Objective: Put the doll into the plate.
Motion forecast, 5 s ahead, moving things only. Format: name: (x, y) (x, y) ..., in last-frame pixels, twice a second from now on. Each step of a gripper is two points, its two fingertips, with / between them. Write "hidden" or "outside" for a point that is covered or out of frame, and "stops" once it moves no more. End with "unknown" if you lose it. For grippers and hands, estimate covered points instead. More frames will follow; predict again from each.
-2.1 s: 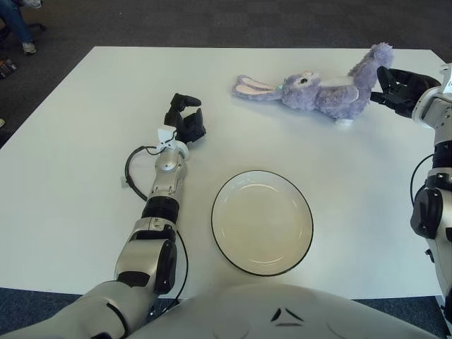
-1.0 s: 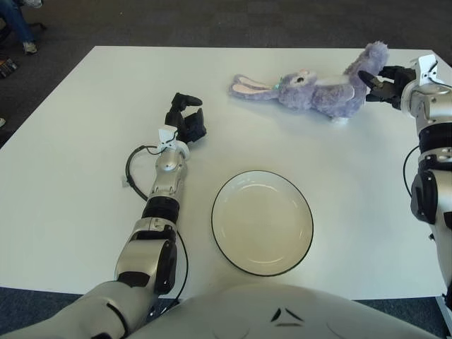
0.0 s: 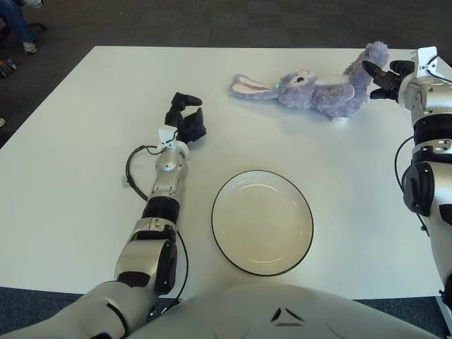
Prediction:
purple plush rabbit doll: (322, 89) (322, 89) (321, 88) (320, 87) (318, 86) (317, 87) (317, 87) (317, 88) (318, 90) (317, 96) (316, 103)
right gripper: (369, 95)/(362, 62) (364, 94)/(358, 60) (360, 92)/(351, 60) (357, 93)/(349, 62) (357, 91)/(360, 58) (356, 86)/(363, 57) (357, 83)/(365, 56) (361, 80)/(372, 63) (364, 76)/(379, 71) (356, 98)/(373, 91) (347, 120)/(362, 106)

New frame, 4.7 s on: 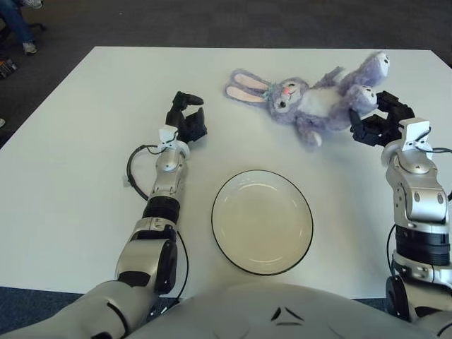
purple plush rabbit doll: (316, 99) (315, 105) (310, 109) (302, 112) stops
left gripper: (202, 108)/(203, 102) (203, 109)/(204, 103) (204, 109)/(205, 103) (204, 109)/(206, 103) (205, 109)/(207, 105) (206, 109)/(208, 105) (208, 109)/(210, 104) (212, 109)/(212, 102) stops
right gripper: (352, 111)/(369, 101) (344, 126)/(358, 110) (336, 138)/(342, 123) (321, 152)/(319, 138) (315, 166)/(309, 151) (311, 177)/(306, 162) (314, 184)/(309, 168) (371, 211)/(368, 210) (382, 195)/(372, 177) (367, 171)/(365, 157) (352, 146)/(357, 138)

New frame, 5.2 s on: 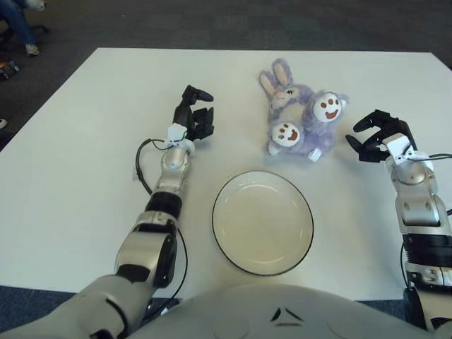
purple plush rabbit doll: (301, 113) (301, 113) (301, 113) (301, 113) (301, 113) (299, 114) (293, 118) (285, 122) (270, 127) (258, 130) (254, 131)
right gripper: (346, 136)/(354, 130) (339, 125)/(345, 119) (338, 124)/(343, 108) (336, 121)/(338, 102) (333, 119)/(331, 97) (328, 120)/(322, 97) (319, 121)/(312, 100) (312, 124)/(305, 105) (301, 129)/(295, 108) (292, 133)/(287, 111) (289, 135)/(285, 112)

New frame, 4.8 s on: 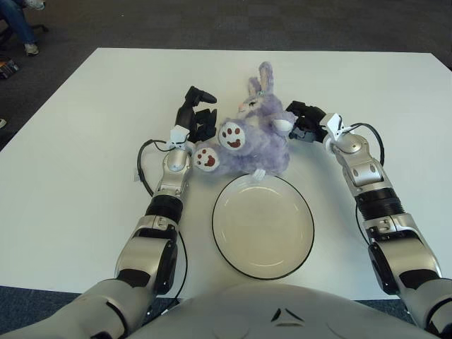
left gripper: (215, 109)/(216, 101) (215, 109)/(216, 101) (218, 110)/(217, 100) (218, 114)/(217, 95) (215, 120)/(215, 88) (212, 126)/(213, 82) (215, 124)/(225, 70) (221, 121)/(239, 65) (233, 119)/(260, 69) (237, 118)/(270, 80) (240, 118)/(280, 92)
right gripper: (289, 135)/(285, 112) (289, 135)/(285, 112) (288, 135)/(284, 111) (288, 135)/(285, 112) (289, 136)/(286, 112) (290, 137)/(288, 113) (290, 138)/(288, 114) (289, 141)/(287, 117) (289, 143)/(287, 119) stops

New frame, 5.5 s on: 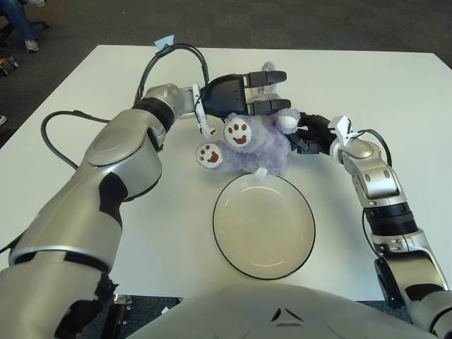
left gripper: (244, 117)/(290, 104) (247, 118)/(292, 103) (250, 119)/(292, 101) (253, 120)/(292, 101) (254, 121)/(294, 104) (255, 123)/(296, 107) (258, 122)/(295, 115) (262, 122)/(290, 122) stops
right gripper: (287, 138)/(289, 123) (288, 137)/(290, 125) (288, 136)/(292, 128) (289, 138)/(294, 130) (292, 150)/(294, 133) (295, 162)/(294, 136) (297, 169)/(289, 141) (297, 171)/(286, 147) (297, 171)/(286, 151) (297, 169)/(286, 154) (300, 167)/(288, 159)

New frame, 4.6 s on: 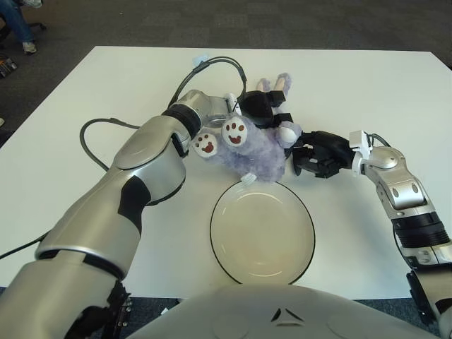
purple plush rabbit doll: (256, 134) (256, 133) (253, 129) (250, 124) (246, 117) (239, 107) (231, 104) (224, 113) (216, 132) (213, 145) (213, 157)
left gripper: (265, 122)/(288, 125) (263, 119)/(286, 121) (255, 113)/(278, 110) (250, 107)/(273, 101) (245, 100)/(269, 93) (238, 91)/(260, 82) (232, 88)/(253, 77) (227, 96)/(249, 84) (224, 114)/(247, 99) (224, 124)/(249, 110) (225, 132)/(251, 119)
right gripper: (297, 169)/(286, 155) (300, 166)/(289, 160) (304, 166)/(293, 162) (307, 162)/(298, 160) (309, 157)/(301, 154) (309, 154)/(302, 150) (308, 149)/(302, 146) (308, 145)/(302, 144) (308, 143)/(303, 142) (309, 141)/(303, 141) (309, 139)/(304, 139)

